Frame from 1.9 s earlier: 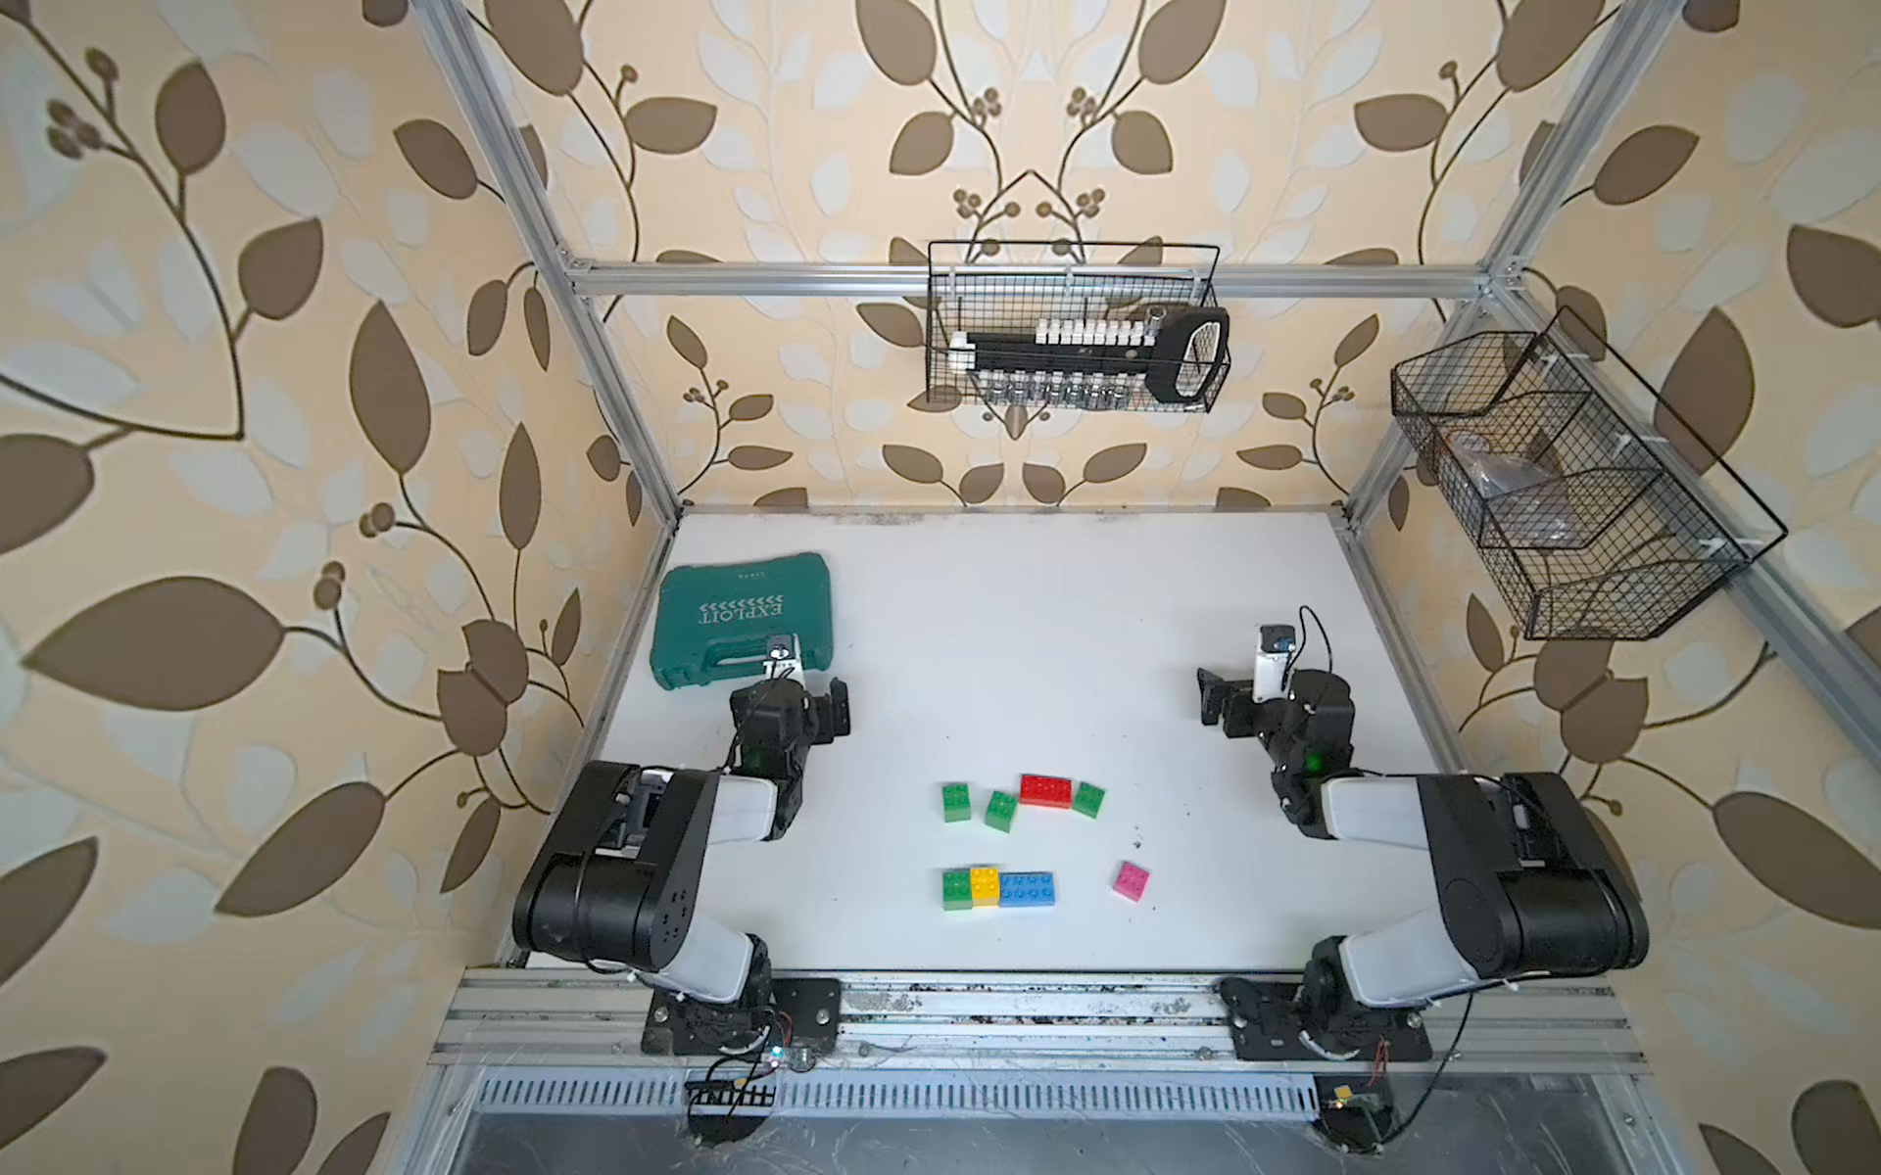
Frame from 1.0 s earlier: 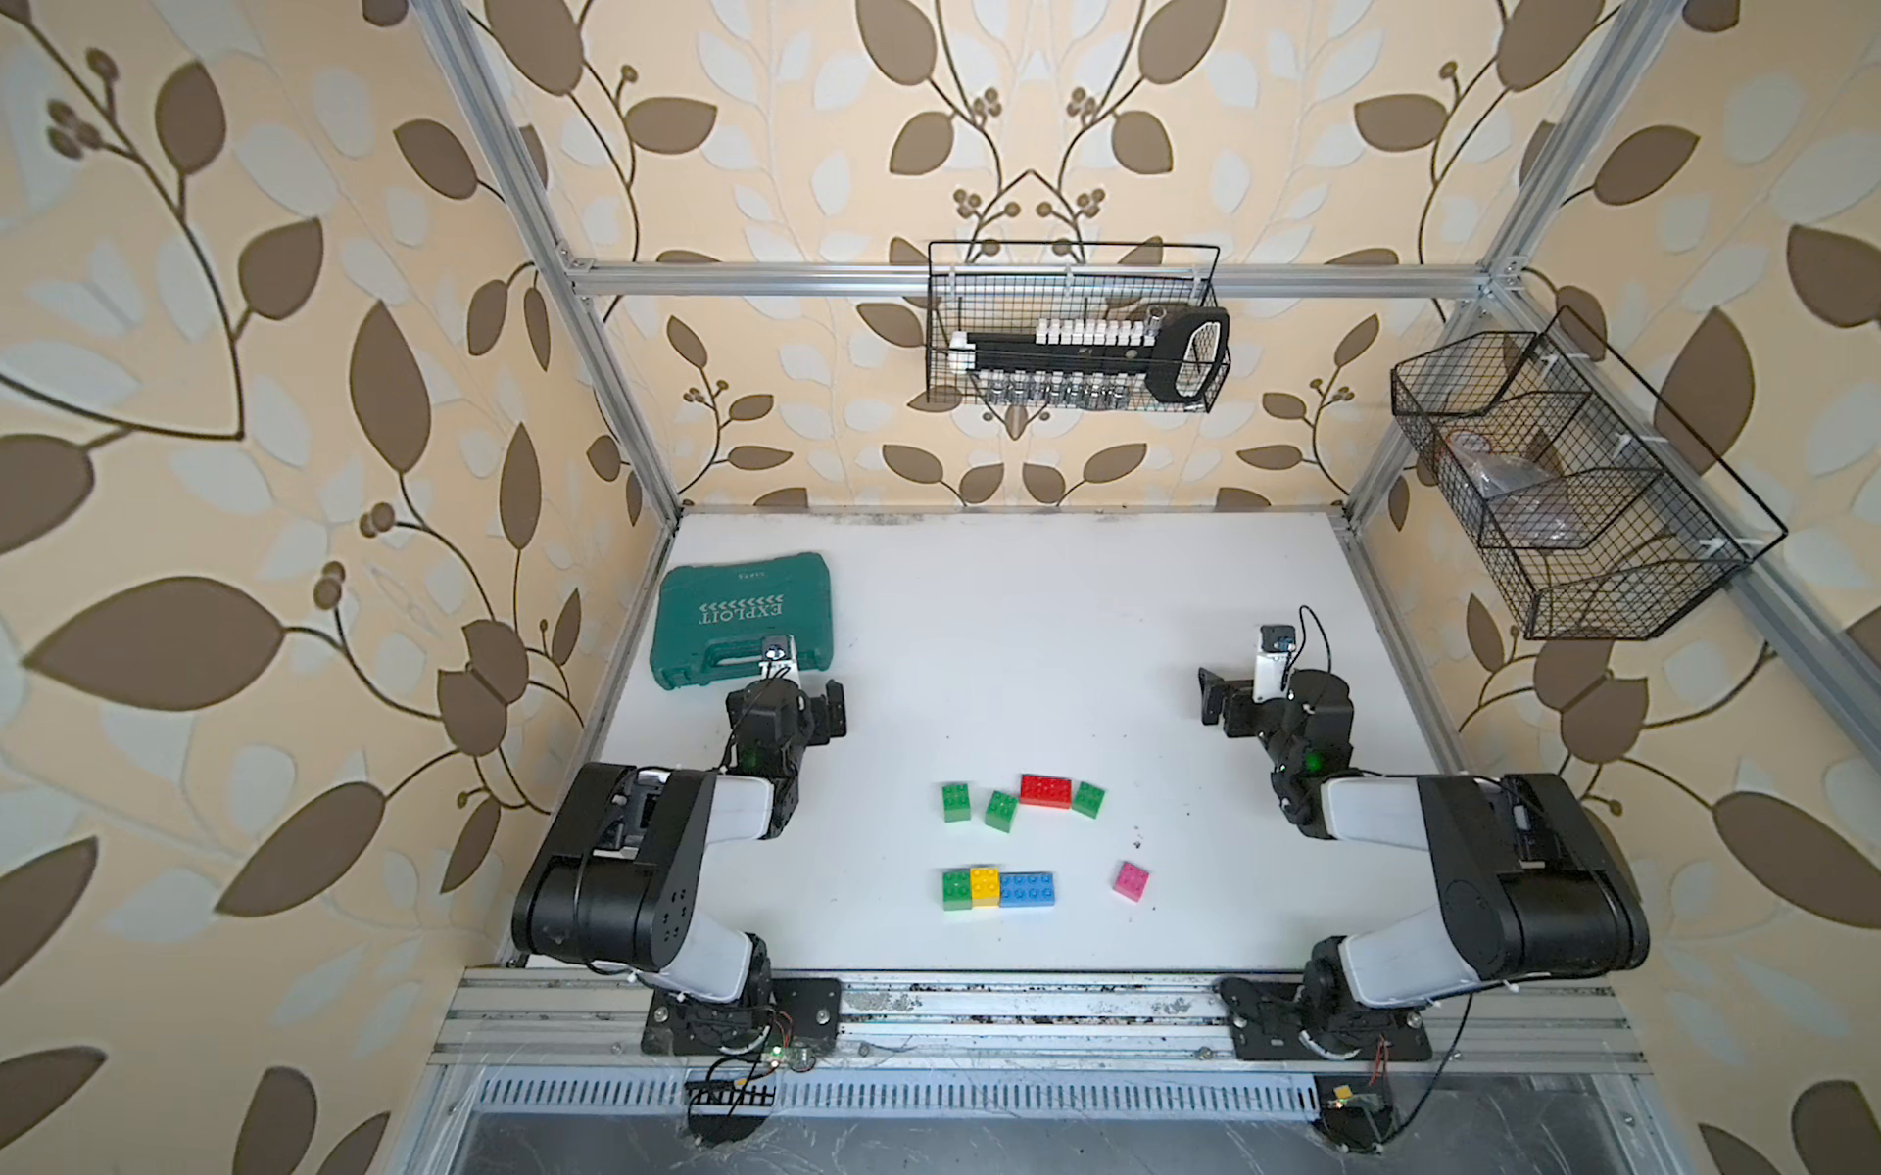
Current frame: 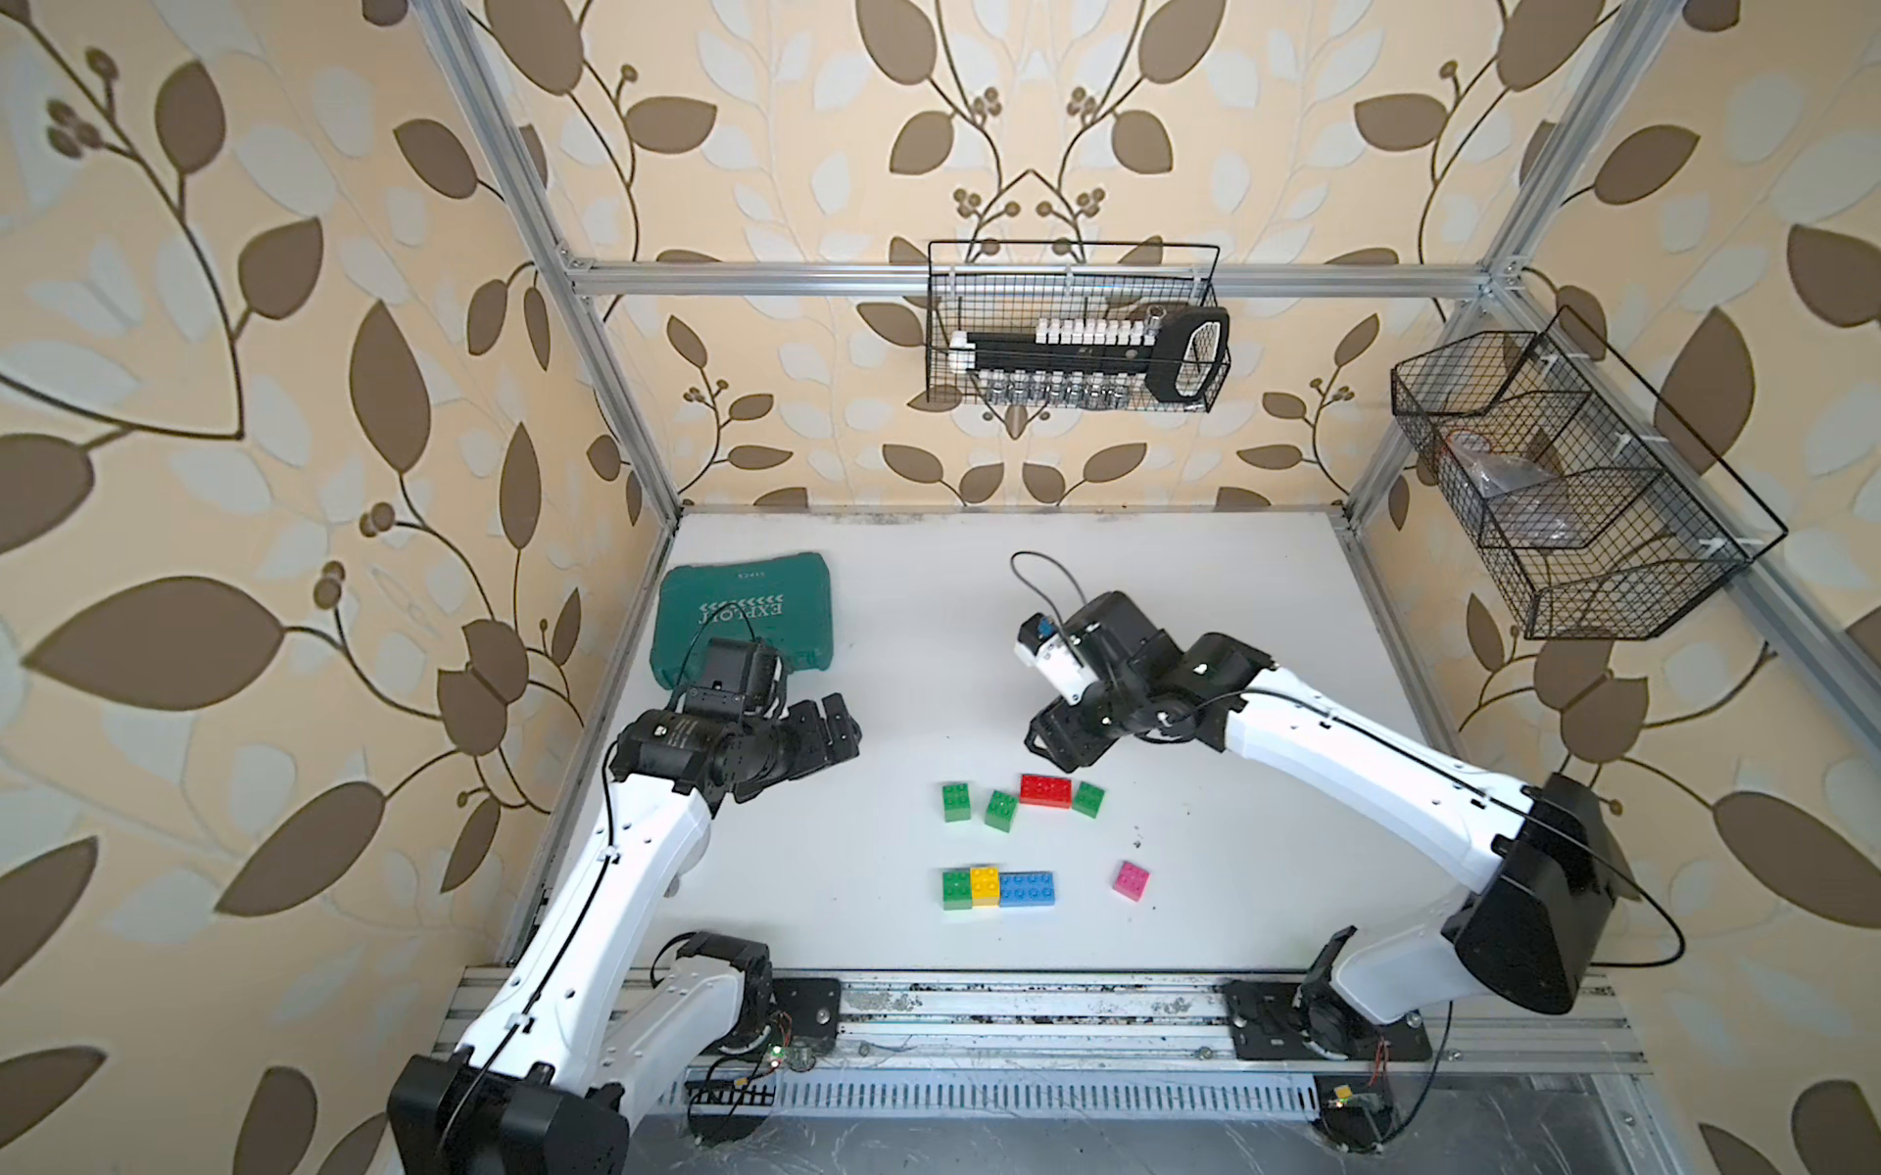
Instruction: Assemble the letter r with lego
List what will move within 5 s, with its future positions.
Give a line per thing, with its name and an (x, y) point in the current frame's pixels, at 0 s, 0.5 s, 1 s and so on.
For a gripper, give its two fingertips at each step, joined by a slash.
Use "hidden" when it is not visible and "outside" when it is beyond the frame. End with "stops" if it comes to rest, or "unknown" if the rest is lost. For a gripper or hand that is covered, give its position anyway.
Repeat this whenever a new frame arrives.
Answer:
green square lego brick: (955, 799) (955, 799) (955, 799) (955, 799) (955, 799) (955, 799) (957, 799) (966, 797) (982, 796) (1003, 796) (1011, 797)
green square lego brick: (999, 811) (999, 811) (999, 811) (999, 811) (999, 811) (999, 811) hidden hidden hidden (1023, 749) (1019, 760)
robot's left gripper: (783, 764)/(857, 733) (780, 798)/(852, 763) (765, 794)/(837, 760) (769, 795)/(842, 761) (770, 794)/(842, 761) (771, 795)/(843, 761) (833, 826)/(886, 791) (908, 825)/(936, 811) (956, 809)/(987, 798) (903, 788)/(959, 770) (783, 791)/(860, 760)
robot's right gripper: (1033, 740)/(1073, 706) (996, 805)/(1018, 766) (990, 823)/(1008, 786) (996, 834)/(1012, 800) (994, 829)/(1008, 799) (997, 822)/(1006, 805) (1047, 783)/(1055, 762) (1077, 768)/(1086, 746) (1081, 788)/(1089, 766) (1049, 767)/(1055, 744) (1003, 761)/(1004, 738)

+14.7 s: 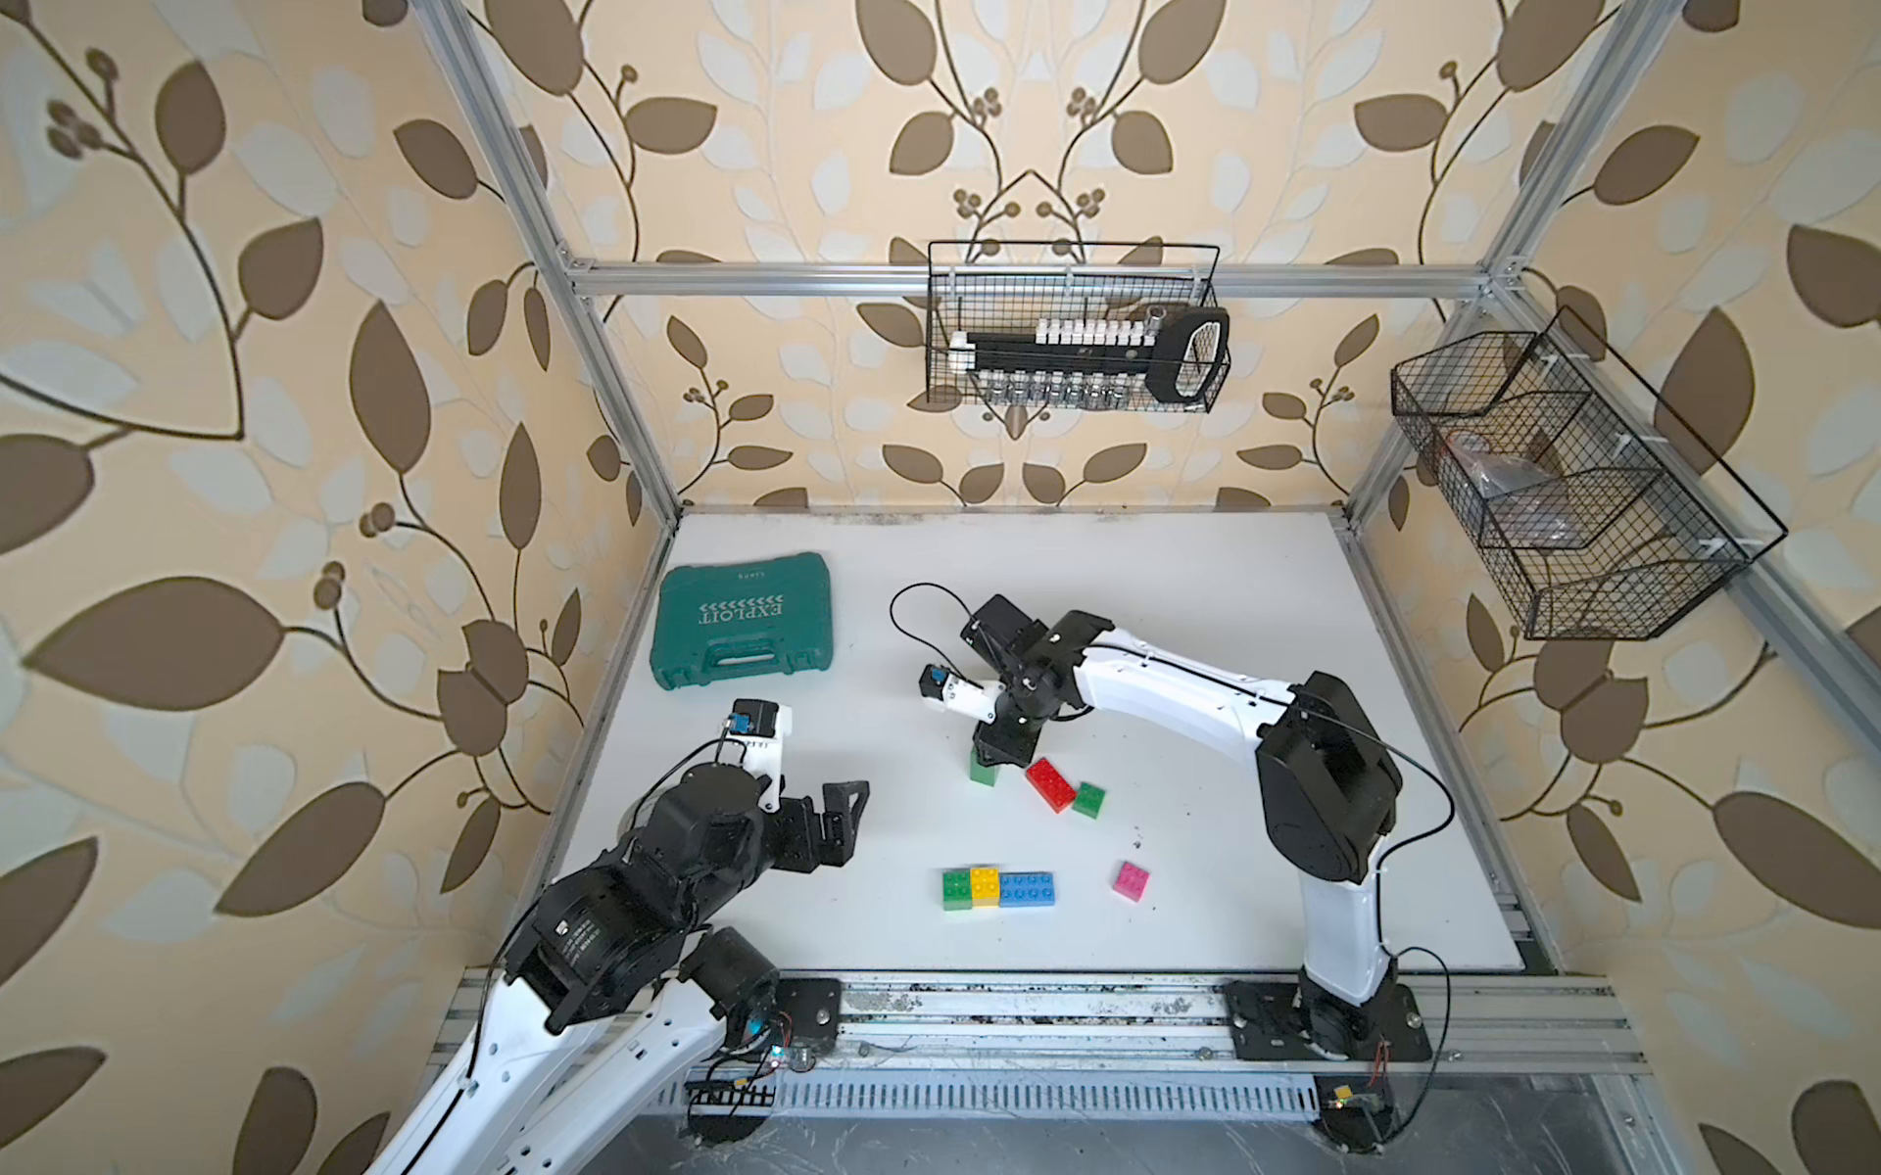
long red lego brick: (1049, 787) (1049, 787) (1049, 787) (1049, 787) (1041, 791) (1039, 793) (1040, 795) (1040, 796) (1044, 791) (1053, 750) (1065, 745)
robot's right gripper: (985, 761)/(991, 744) (1002, 797)/(1017, 765) (1054, 729)/(1081, 706) (1051, 773)/(1075, 753) (1035, 780)/(1057, 761) (1021, 791)/(1043, 770) (1021, 799)/(1041, 778) (1024, 800)/(1043, 779) (1029, 799)/(1046, 781) (1043, 771)/(1055, 757) (1058, 739)/(1068, 723)

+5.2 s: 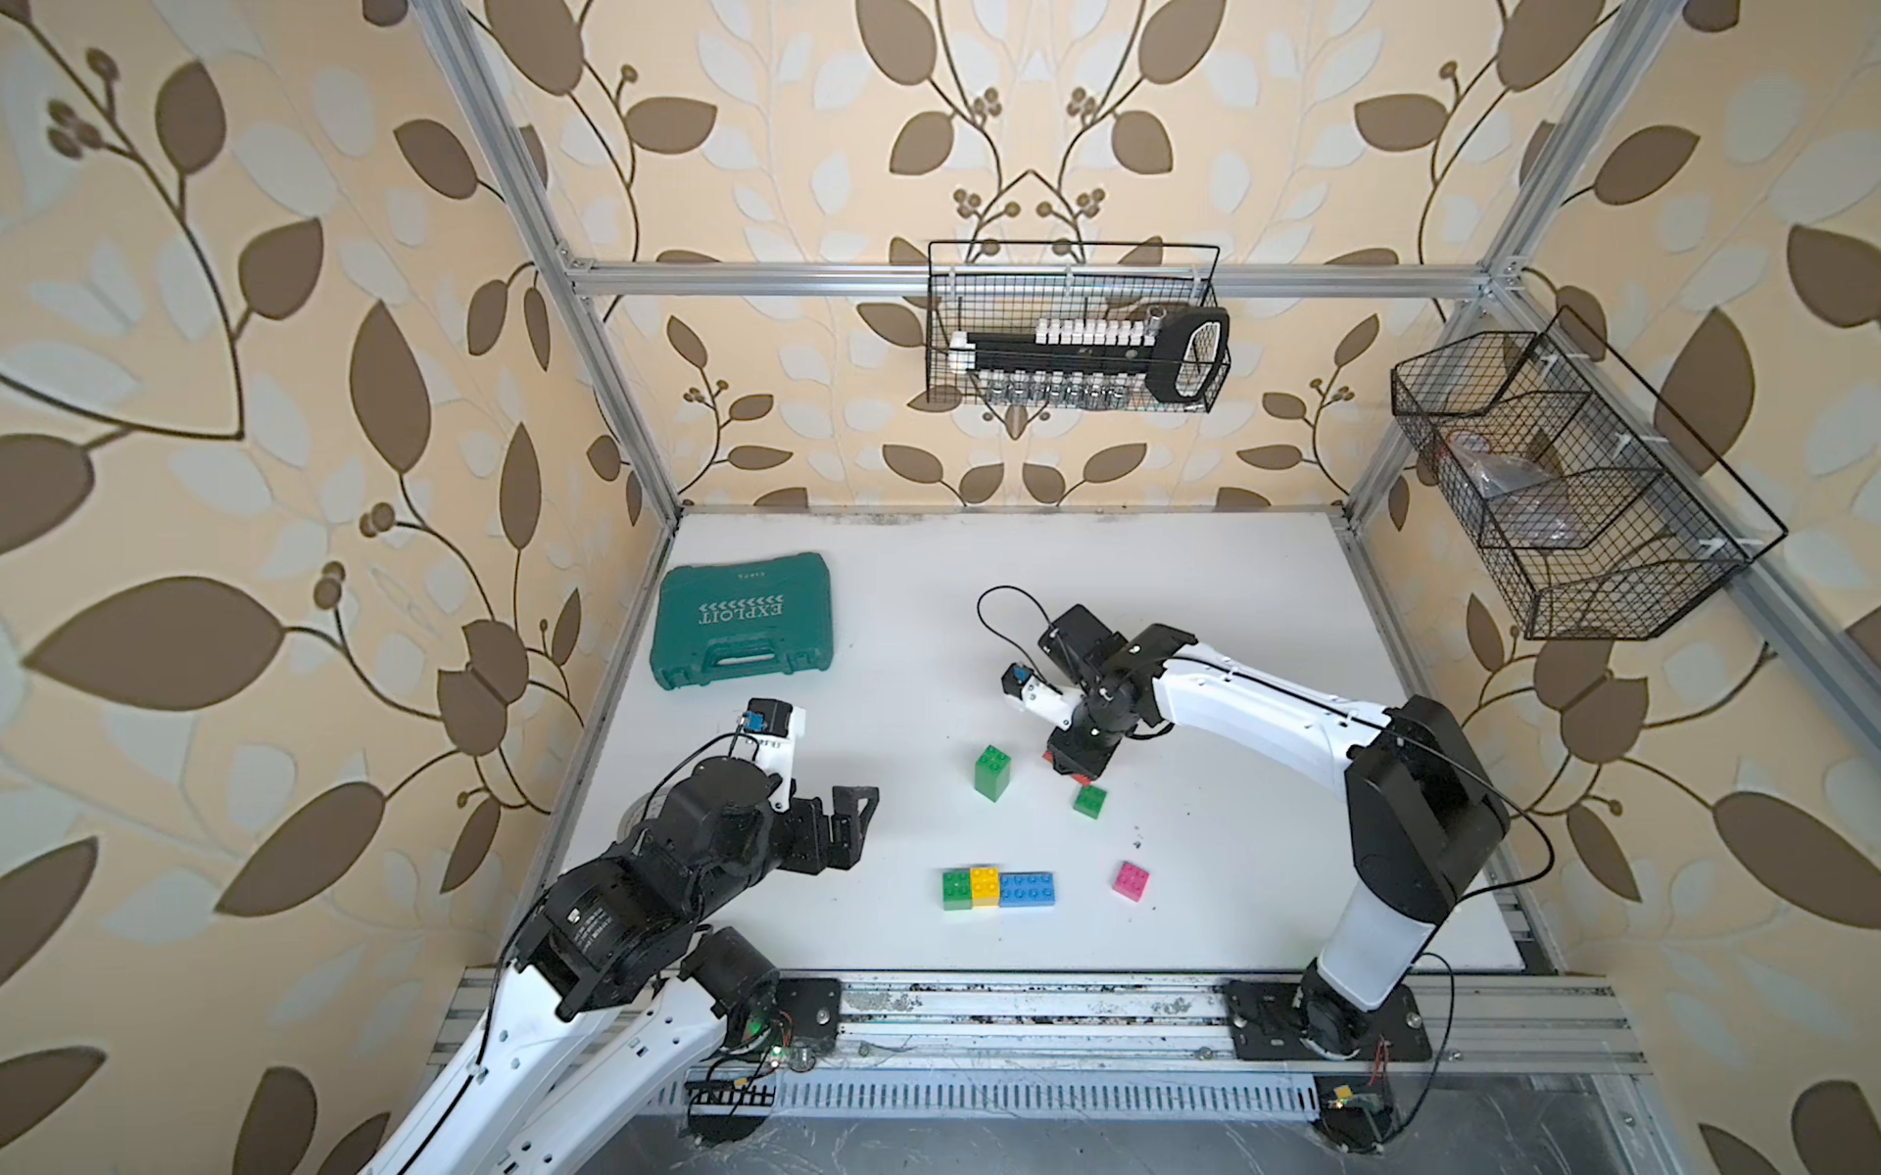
long red lego brick: (1070, 758) (1068, 771) (1068, 781) (1072, 781) (1070, 781) (1067, 781) (1054, 778) (1042, 776) stops
robot's right gripper: (1060, 766)/(1069, 750) (1056, 783)/(1066, 767) (1057, 791)/(1066, 775) (1064, 795)/(1072, 778) (1060, 794)/(1068, 777) (1055, 791)/(1062, 773) (1036, 783)/(1045, 767) stops

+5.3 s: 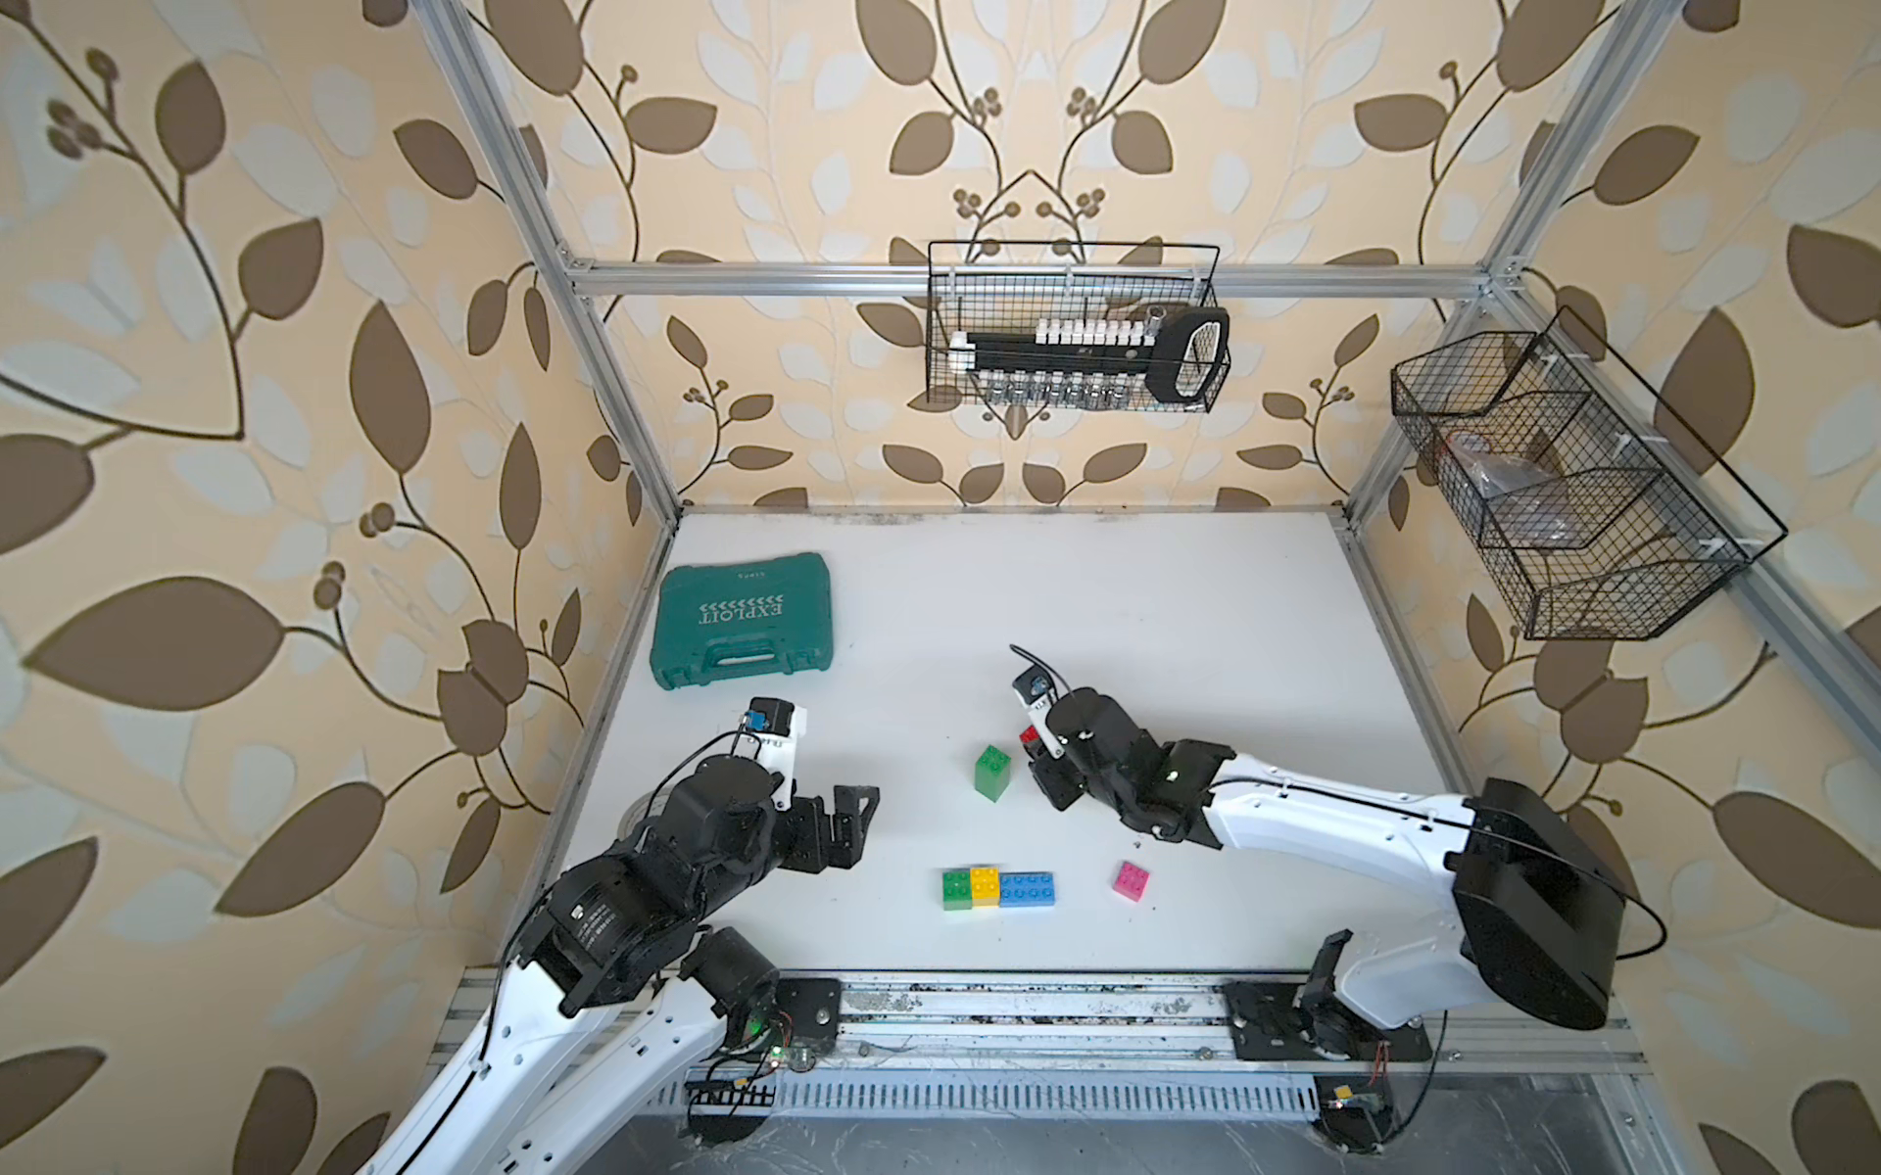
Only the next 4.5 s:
long red lego brick: (1040, 752) (1028, 747) (1016, 763) (1002, 760) stops
robot's left gripper: (798, 787)/(876, 795) (863, 787)/(939, 779) (894, 753)/(950, 719) (911, 759)/(955, 724) (925, 751)/(955, 724) stops
robot's right gripper: (1032, 746)/(1047, 733) (1017, 742)/(1030, 726) (1004, 764)/(1015, 747) (989, 761)/(1000, 744) stops

